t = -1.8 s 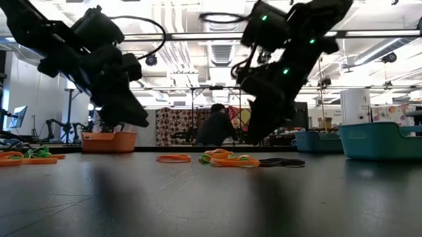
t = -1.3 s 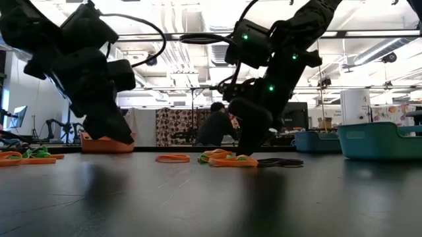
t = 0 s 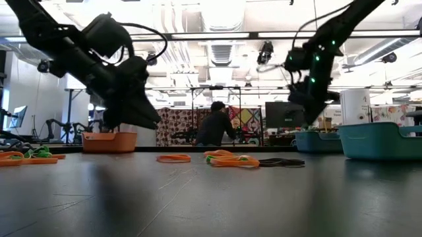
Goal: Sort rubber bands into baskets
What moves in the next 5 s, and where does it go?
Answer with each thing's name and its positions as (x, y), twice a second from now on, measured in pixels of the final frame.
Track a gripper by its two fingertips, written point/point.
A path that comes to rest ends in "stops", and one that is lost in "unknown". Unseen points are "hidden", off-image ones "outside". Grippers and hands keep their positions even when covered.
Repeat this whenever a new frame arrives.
green rubber band: (226, 159) (226, 159) (226, 159) (226, 159) (226, 159) (225, 159) (229, 158) (260, 141) (305, 119) hidden hidden
left gripper: (157, 128)/(160, 120) (165, 118)/(170, 110) (170, 103)/(175, 96) (173, 93)/(177, 83) (165, 82)/(167, 69) (150, 76)/(152, 61) (153, 78)/(157, 66) (168, 91)/(177, 83) (166, 111)/(178, 105) (138, 121)/(150, 112) (95, 128)/(110, 121)
right gripper: (307, 125)/(310, 125) (320, 134)/(324, 134) (311, 132)/(315, 132) (283, 115)/(287, 118) (260, 128)/(264, 131) (247, 149)/(252, 152) (244, 156)/(249, 158) (274, 140)/(278, 141) (320, 121)/(322, 121) (324, 133)/(328, 133) (319, 129)/(323, 129)

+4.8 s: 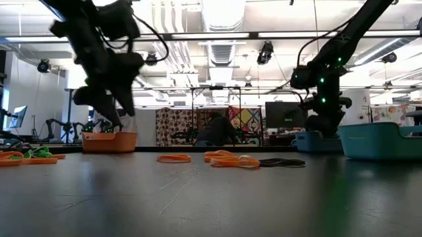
green rubber band: (38, 153) (38, 153) (38, 153) (38, 154) (38, 154) (85, 144) (201, 118) (222, 141) (216, 151) stops
black rubber band: (30, 155) (30, 155) (30, 155) (30, 155) (30, 155) (37, 156) (56, 158) stops
left gripper: (121, 127)/(133, 116) (55, 129)/(75, 128) (48, 134)/(65, 134) (42, 144)/(53, 144) (38, 151)/(46, 151) (85, 142)/(89, 142) (198, 117)/(201, 115) (218, 140)/(222, 138) (207, 149)/(221, 146) (170, 115)/(178, 107) (153, 105)/(158, 96)
right gripper: (326, 140)/(332, 140) (308, 113)/(311, 112) (301, 90)/(310, 88) (295, 76)/(303, 76) (292, 67)/(299, 68) (290, 70)/(296, 71) (284, 76)/(288, 78) (278, 79)/(281, 82) (271, 111)/(275, 114) (227, 132)/(235, 136) (214, 144)/(223, 147)

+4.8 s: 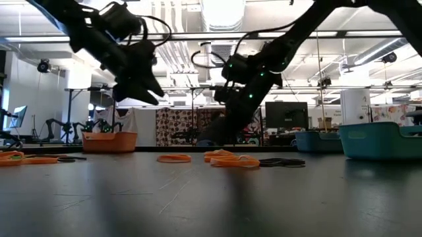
green rubber band: (216, 151) (216, 151) (218, 149) (265, 118) (324, 124) (328, 135) hidden hidden hidden hidden hidden
left gripper: (158, 104)/(163, 95) (146, 106)/(150, 97) (162, 90)/(166, 81) (154, 104)/(158, 100) (160, 103)/(164, 97) (159, 103)/(163, 96) (131, 119)/(136, 113) (67, 134)/(72, 131) (26, 144)/(30, 143) (24, 157)/(29, 156) (21, 155)/(25, 155)
right gripper: (214, 142)/(223, 145) (216, 149)/(224, 150) (220, 148)/(224, 149) (266, 111)/(269, 111) (324, 118)/(327, 118) (329, 133)/(333, 132) (325, 136)/(334, 134) (314, 112)/(326, 109) (305, 95)/(318, 93) (301, 94)/(313, 93) (300, 94)/(313, 93)

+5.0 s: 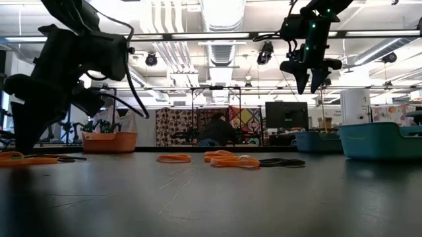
green rubber band: (20, 157) (71, 146) (122, 135) (173, 124) (218, 136) (246, 148) (259, 150) (269, 143) (285, 131) (323, 135) hidden
black rubber band: (56, 158) (75, 157) (93, 156) (112, 155) (106, 157) stops
left gripper: (21, 155)/(25, 155) (73, 143)/(76, 142) (124, 130)/(127, 128) (176, 117)/(179, 115) (220, 128)/(223, 126) (231, 125)/(238, 117) (212, 111)/(219, 100) (185, 95)/(191, 84) (162, 79)/(167, 70) (151, 73)/(154, 66) (140, 67)/(145, 62)
right gripper: (300, 94)/(313, 93) (295, 93)/(306, 92) (290, 91)/(300, 91) (285, 90)/(294, 90) (274, 102)/(281, 105) (261, 119)/(268, 123) (260, 128)/(265, 131) (267, 129)/(271, 131) (280, 125)/(284, 126) (310, 134)/(315, 134) (307, 138)/(314, 138)

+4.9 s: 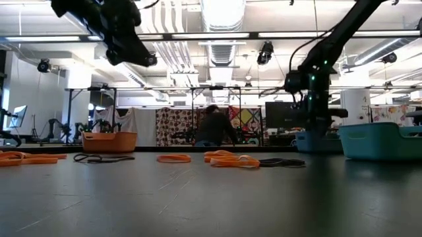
orange rubber band: (218, 153) (218, 153) (218, 153) (218, 153) (218, 154) (230, 147) (319, 98) hidden hidden hidden hidden
left gripper: (148, 66)/(152, 61) (108, 72)/(117, 67) (67, 79)/(82, 73) (38, 94)/(44, 91) (30, 77)/(46, 86) (36, 75)/(57, 84) (51, 73)/(68, 82) (60, 72)/(75, 80) (67, 72)/(80, 79) (72, 70)/(85, 76) (82, 65)/(95, 67)
right gripper: (315, 140)/(322, 140) (275, 127)/(283, 129) (236, 113)/(245, 119) (217, 139)/(225, 143) (215, 152)/(221, 154) (228, 143)/(232, 144) (315, 95)/(319, 95) (363, 110)/(367, 110) (396, 144)/(400, 144) (390, 137)/(398, 137) (337, 102)/(346, 105)

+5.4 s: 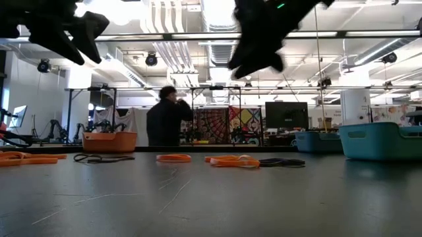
orange rubber band: (221, 159) (222, 159) (223, 159) (276, 132) (329, 105) (371, 83) hidden hidden hidden hidden hidden
left gripper: (82, 64)/(99, 63) (86, 67)/(102, 66) (91, 70)/(104, 69) (104, 75)/(115, 75) (118, 80)/(126, 81) (127, 82)/(133, 83) (122, 72)/(125, 66) (116, 62)/(116, 50) (106, 45)/(103, 27) (97, 28)/(90, 7) (96, 26)/(90, 5)
right gripper: (229, 68)/(236, 78) (225, 113)/(231, 118) (220, 158)/(227, 159) (274, 131)/(279, 131) (327, 103)/(332, 104) (369, 84)/(374, 84) (366, 95)/(374, 94) (363, 106)/(373, 104) (362, 111)/(374, 109) (367, 114)/(378, 111) (371, 122)/(381, 118)

